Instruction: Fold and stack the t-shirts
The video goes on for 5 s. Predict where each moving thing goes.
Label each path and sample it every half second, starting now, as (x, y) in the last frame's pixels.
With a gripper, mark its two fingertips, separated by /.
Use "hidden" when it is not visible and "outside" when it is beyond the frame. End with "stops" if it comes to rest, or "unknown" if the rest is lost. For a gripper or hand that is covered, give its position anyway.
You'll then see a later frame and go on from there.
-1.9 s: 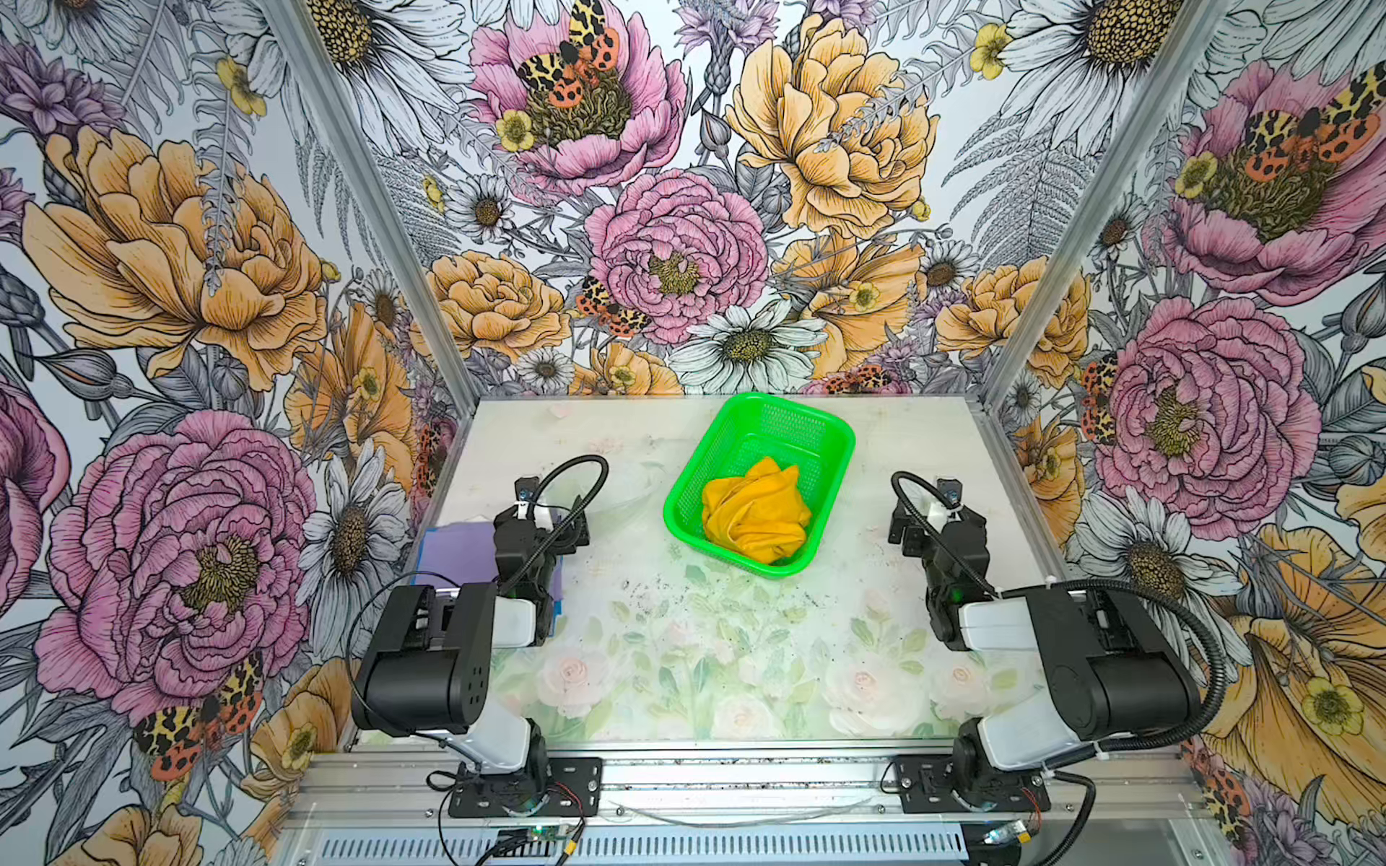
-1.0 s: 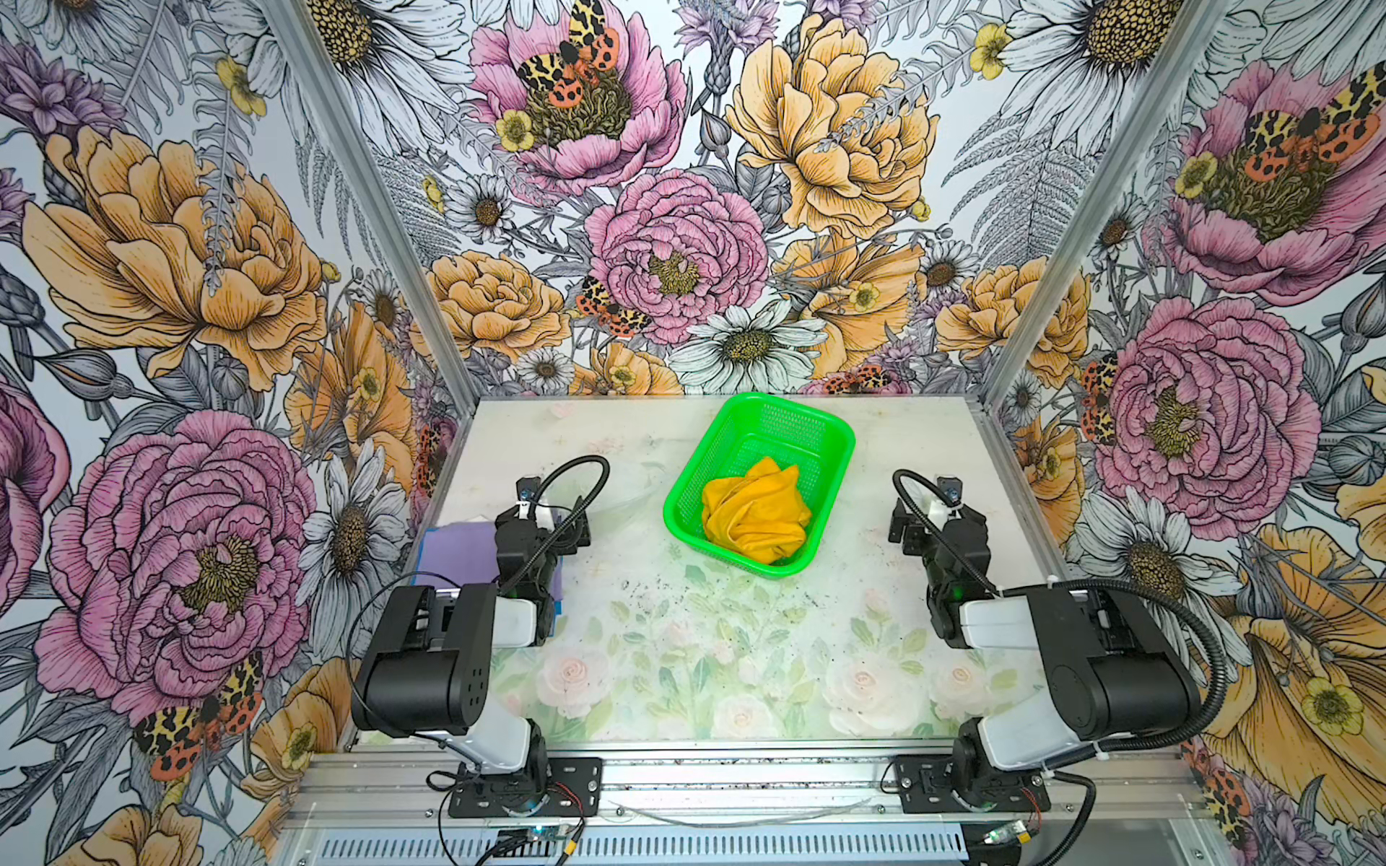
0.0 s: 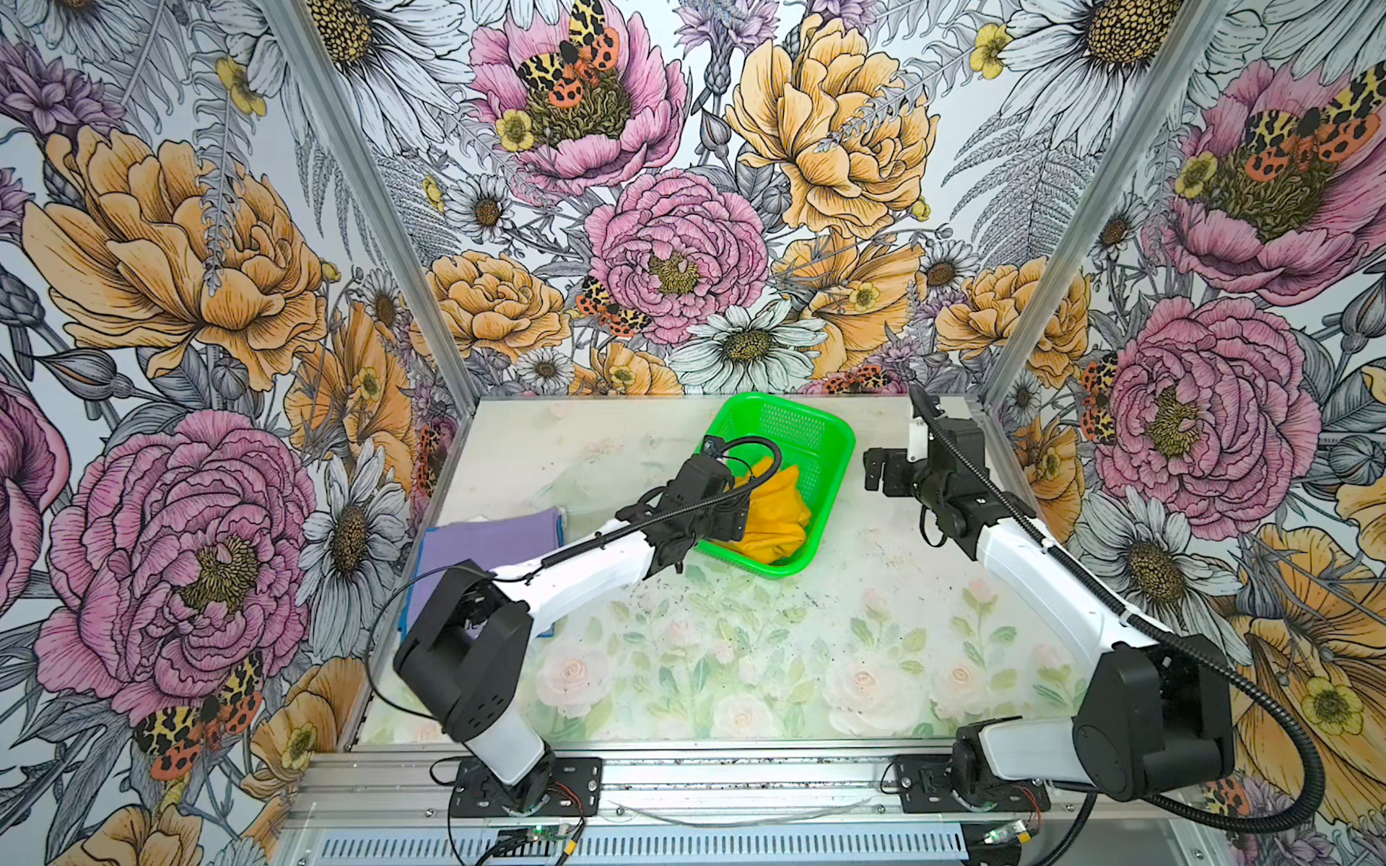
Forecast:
yellow t-shirt: (756, 511) (731, 490) (702, 466) (671, 470) (658, 504) (726, 506) (708, 565) (708, 565) (706, 565) (708, 563) (786, 549)
green plastic basket: (760, 483) (759, 483) (760, 483) (864, 473) (924, 465) stops
robot's left gripper: (695, 493)/(742, 505) (756, 491)/(758, 491) (697, 367)/(698, 367) (647, 329)/(648, 329) (666, 363)/(667, 363) (720, 374)/(721, 375) (611, 385)/(639, 356) (664, 582)/(709, 567) (631, 620)/(674, 602) (643, 579)/(685, 568) (715, 518)/(753, 537)
robot's right gripper: (867, 455)/(922, 456) (824, 456)/(870, 459) (778, 440)/(818, 452) (904, 425)/(945, 453) (865, 402)/(913, 416) (807, 484)/(849, 478) (825, 480)/(872, 477) (753, 572)/(787, 560) (735, 615)/(759, 600) (762, 587)/(764, 586) (775, 471)/(777, 470)

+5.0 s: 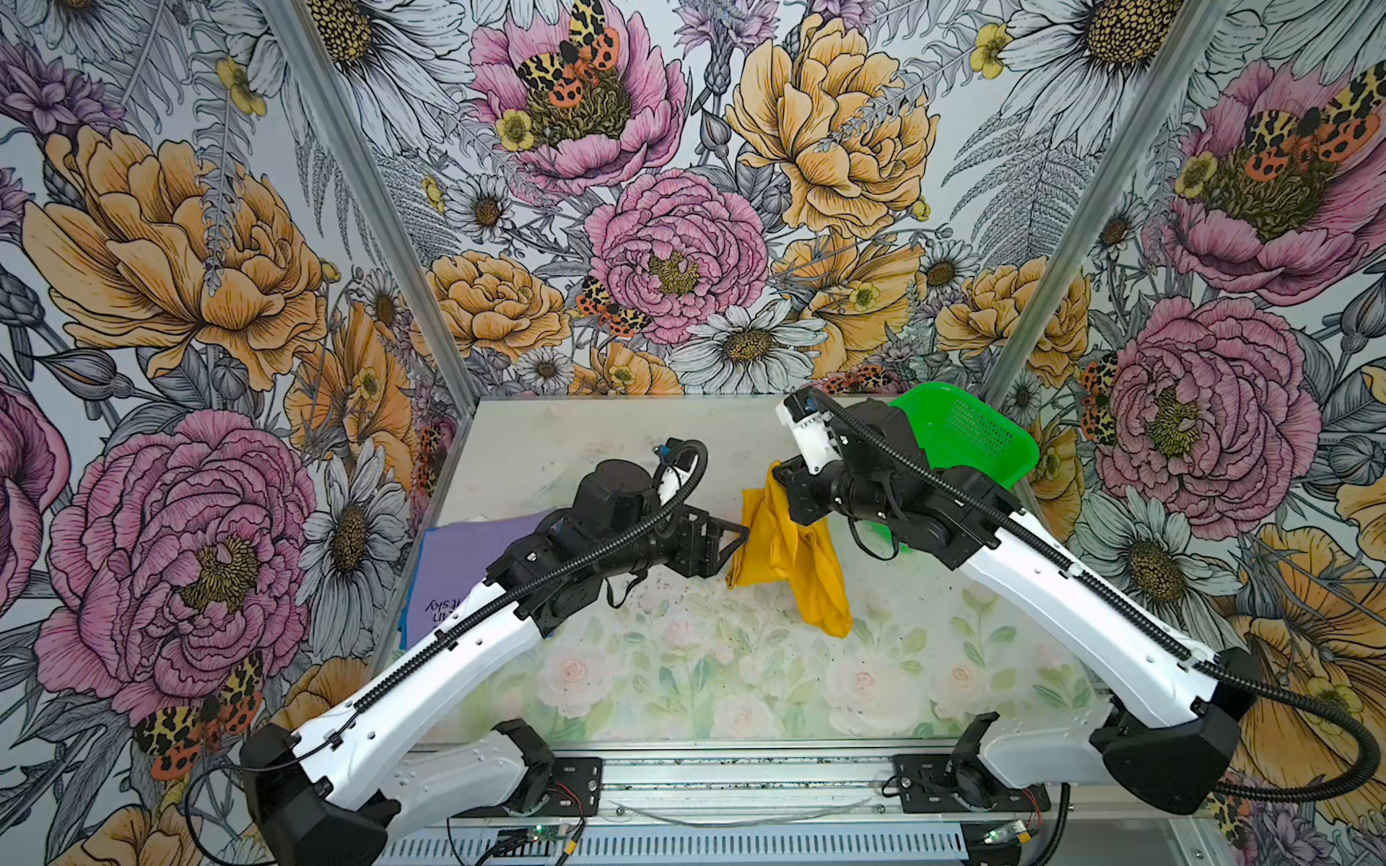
yellow t-shirt: (788, 550) (756, 543) (732, 547) (708, 551) (676, 532) (697, 501) (697, 505) (570, 533) (645, 524) (665, 493) (696, 449)
robot's left gripper: (708, 517)/(746, 534) (770, 549)/(804, 593) (782, 570)/(784, 572) (684, 427)/(685, 428) (671, 368)/(674, 369) (676, 339)/(679, 340) (632, 331)/(634, 331) (584, 330)/(587, 331) (616, 340)/(618, 341) (628, 342)/(630, 343) (605, 338)/(607, 339)
robot's right gripper: (775, 473)/(776, 472) (777, 483)/(778, 482) (769, 482)/(770, 481) (786, 457)/(829, 444) (755, 599)/(785, 566) (695, 579)/(732, 546) (774, 481)/(779, 479) (670, 587)/(688, 550) (679, 542)/(680, 541) (700, 519)/(729, 494) (768, 448)/(771, 447)

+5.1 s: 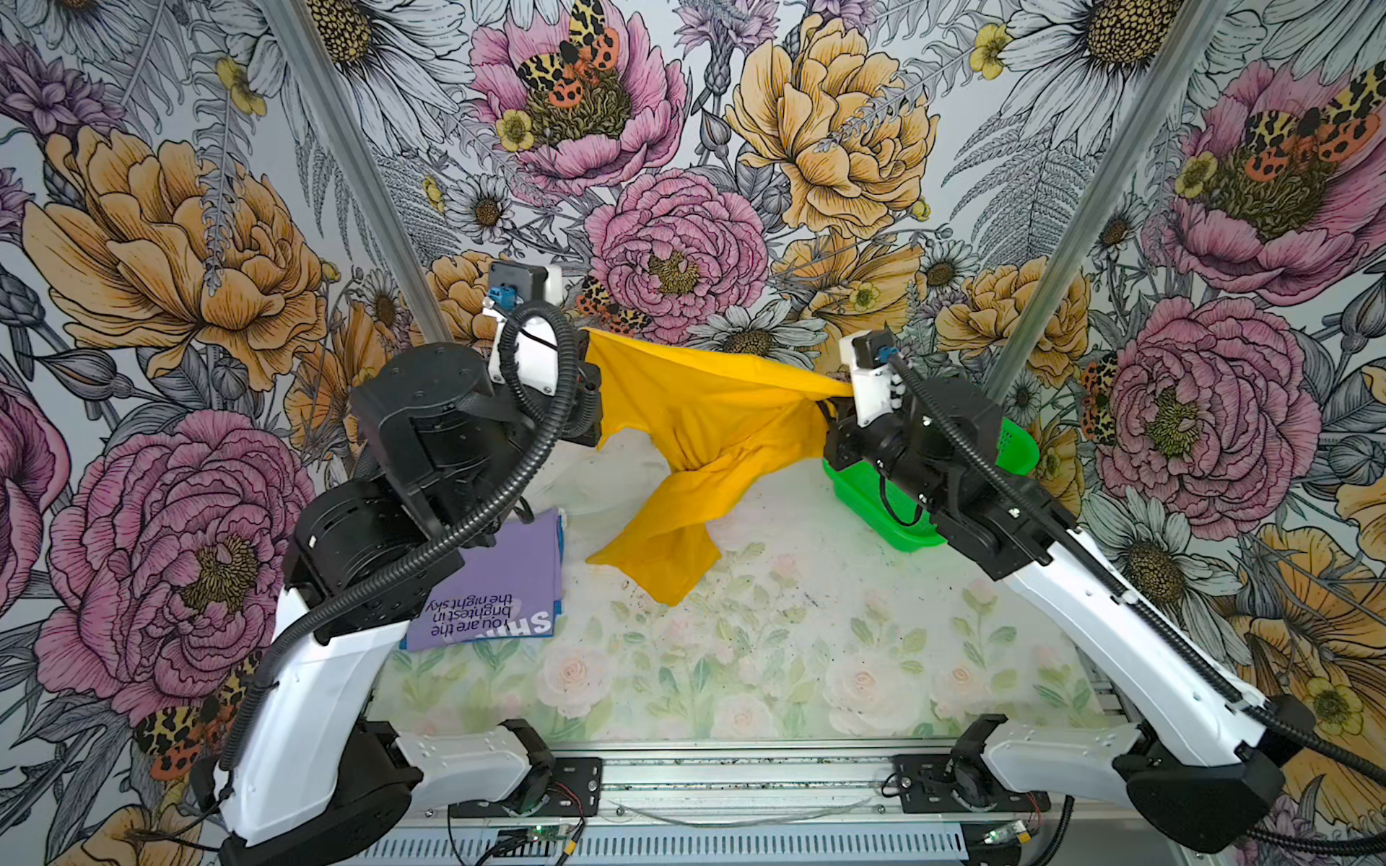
yellow t-shirt: (704, 437) (725, 461) (700, 498) (691, 509) (689, 513) (689, 513) (689, 513) (689, 513) (693, 507) (712, 476) (710, 433)
green plastic basket: (931, 463) (931, 463) (931, 463) (931, 463) (927, 445) (922, 424) stops
robot's left gripper: (583, 334)/(585, 335) (605, 359)/(607, 360) (553, 425)/(554, 424) (553, 441)/(554, 440) (558, 444)/(559, 444) (558, 447)/(559, 446) (553, 447)/(554, 446) (553, 446)/(554, 446) (548, 446)/(549, 445) (540, 349)/(542, 348) (498, 228)/(499, 227)
robot's right gripper: (814, 392)/(817, 391) (806, 315)/(809, 314) (730, 413)/(773, 395) (754, 579)/(798, 560) (872, 583)/(923, 595) (838, 462)/(880, 468) (743, 591)/(780, 574) (736, 660)/(767, 643) (780, 651)/(781, 650) (873, 503)/(874, 503) (961, 343)/(963, 343)

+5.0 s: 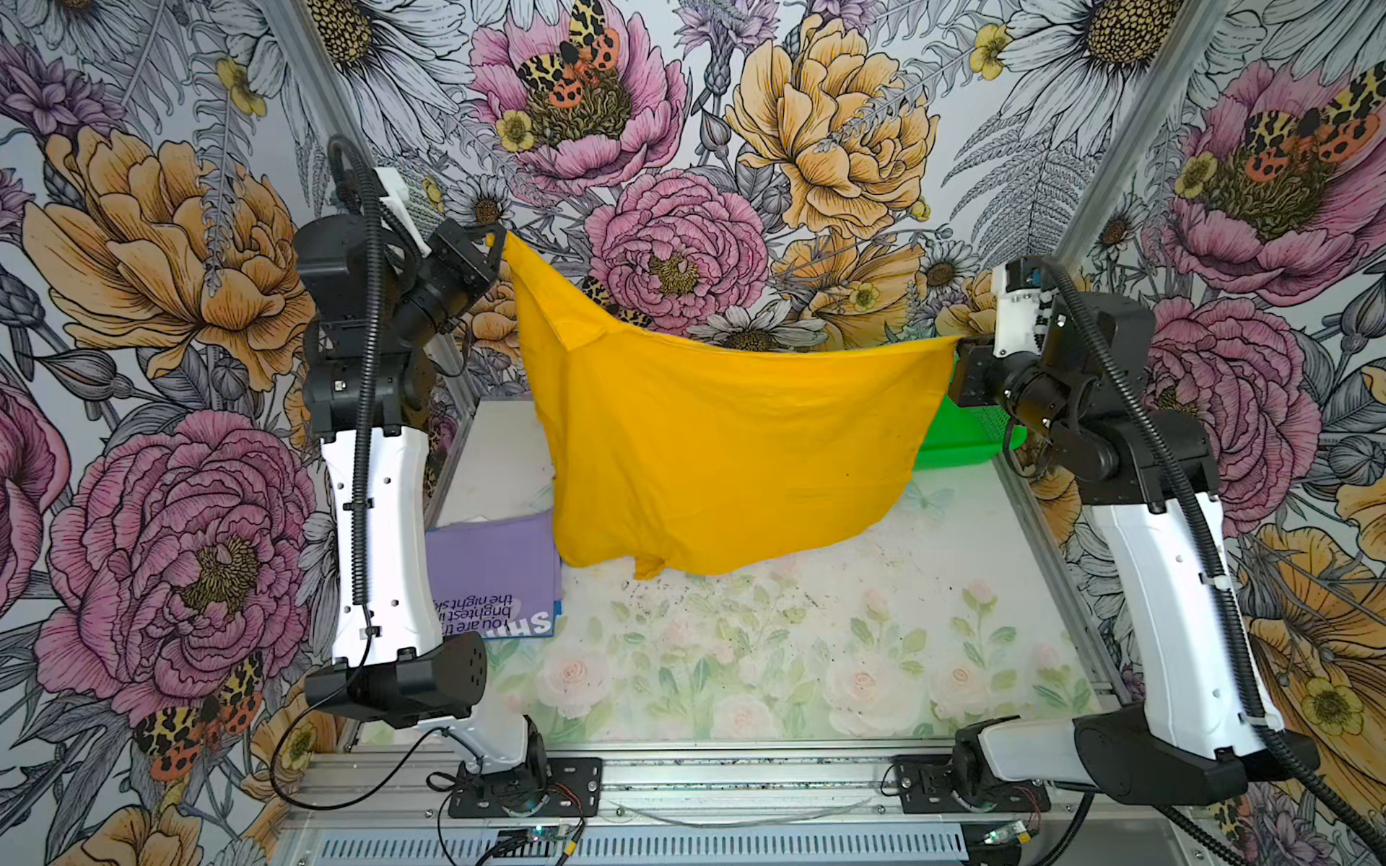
yellow t-shirt: (710, 433) (685, 414) (682, 492) (710, 600) (740, 603) (758, 589) (760, 602) (761, 610) stops
robot's left gripper: (498, 228)/(499, 227) (412, 211)/(413, 210) (351, 273)/(353, 273) (398, 277)/(399, 277) (632, 396)/(633, 396) (661, 406)/(662, 406) (623, 453)/(624, 452) (609, 539)/(610, 538) (579, 555)/(624, 526) (620, 548)/(665, 526) (625, 612)/(678, 592)
robot's right gripper: (961, 343)/(963, 343) (998, 335)/(1000, 334) (1101, 395)/(1103, 394) (1063, 406)/(1065, 405) (934, 459)/(935, 459) (939, 468)/(940, 468) (952, 519)/(953, 519) (954, 547)/(955, 547) (946, 533)/(992, 550) (893, 548)/(937, 564) (872, 541)/(915, 562)

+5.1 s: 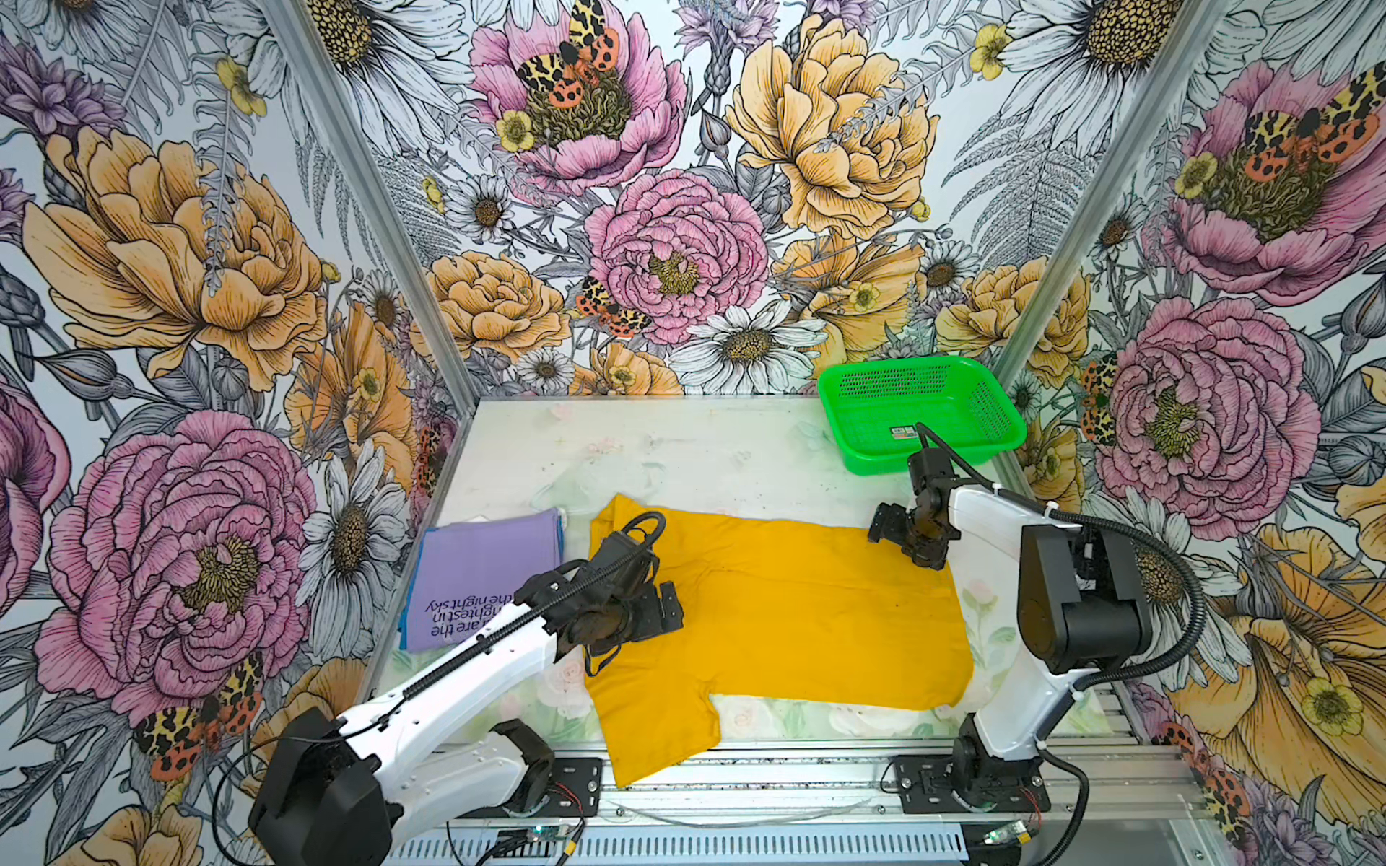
yellow t-shirt: (762, 617) (762, 617) (763, 616) (767, 609) (771, 602) (771, 599) stops
robot's left gripper: (625, 631)/(680, 613) (602, 767)/(649, 762) (628, 772)/(636, 771) (635, 681)/(636, 680) (636, 624)/(638, 624) (635, 615)/(637, 614) (626, 614)/(627, 613) (625, 601)/(627, 601) (615, 580)/(617, 580) (600, 578)/(601, 577) (592, 579)/(593, 578)
robot's right gripper: (872, 538)/(915, 558) (881, 522)/(926, 542) (919, 509)/(967, 532) (923, 617)/(963, 644) (924, 683)/(945, 699) (912, 686)/(942, 705) (909, 701)/(918, 706) (921, 688)/(922, 689) (933, 686)/(934, 687) (913, 686)/(935, 706) (921, 709)/(923, 711)

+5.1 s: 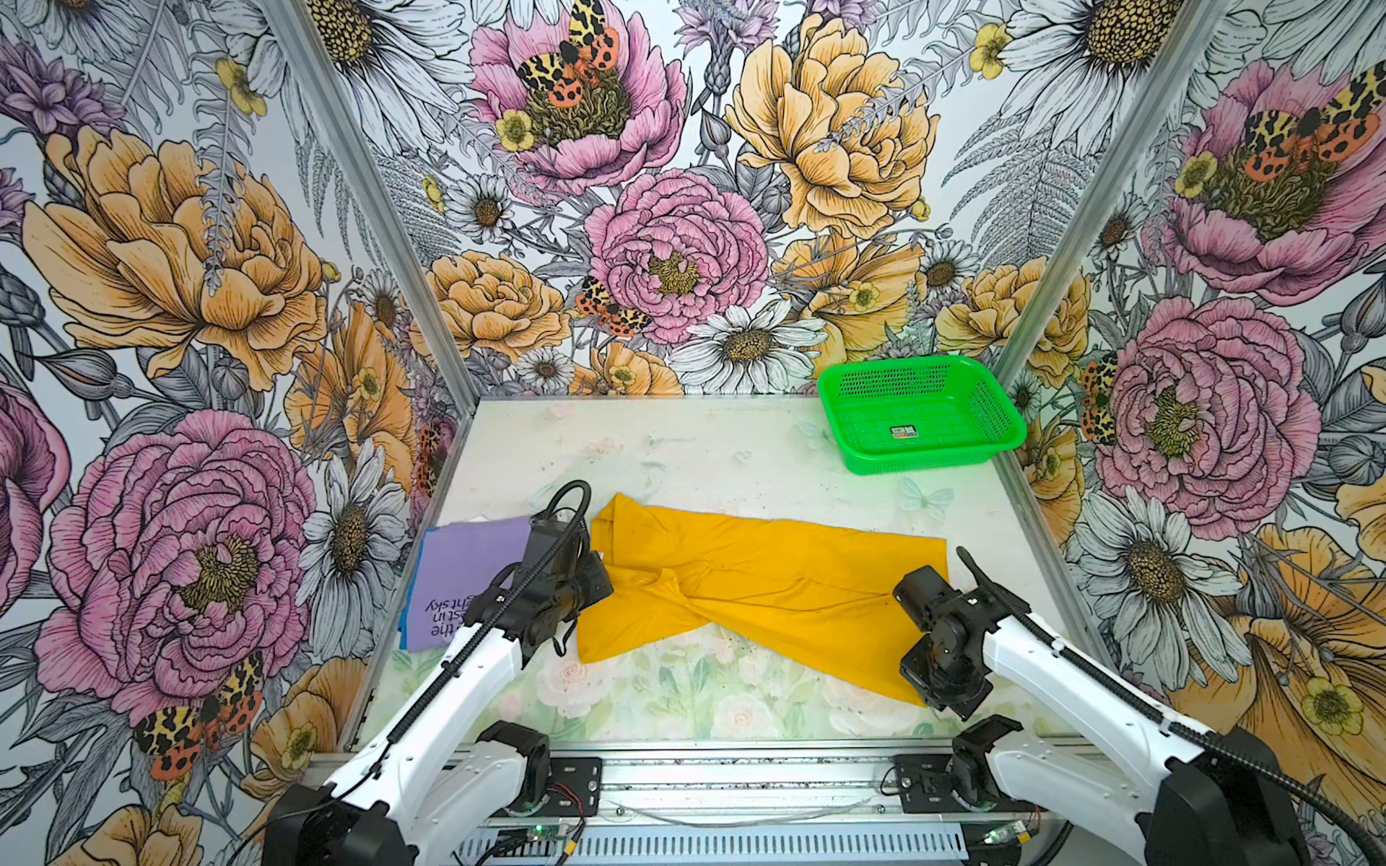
yellow t-shirt: (773, 589) (773, 582) (773, 577) (771, 573) (767, 569) (765, 568) (765, 566) (767, 565) (769, 564) (744, 572) (730, 567)
robot's left gripper: (596, 576)/(598, 576) (628, 606)/(630, 606) (623, 561)/(625, 561) (638, 536)/(640, 536) (630, 527)/(632, 526) (626, 505)/(647, 499) (593, 509)/(642, 488) (621, 580)/(667, 555) (652, 509)/(691, 483) (692, 445)/(726, 427) (706, 425)/(739, 408)
robot's right gripper: (930, 700)/(932, 702) (964, 661)/(966, 662) (961, 646)/(963, 646) (939, 598)/(941, 598) (933, 579)/(935, 579) (915, 543)/(956, 566) (912, 540)/(965, 567) (907, 567)/(957, 588) (848, 582)/(900, 569) (744, 678)/(795, 659) (760, 655)/(813, 658)

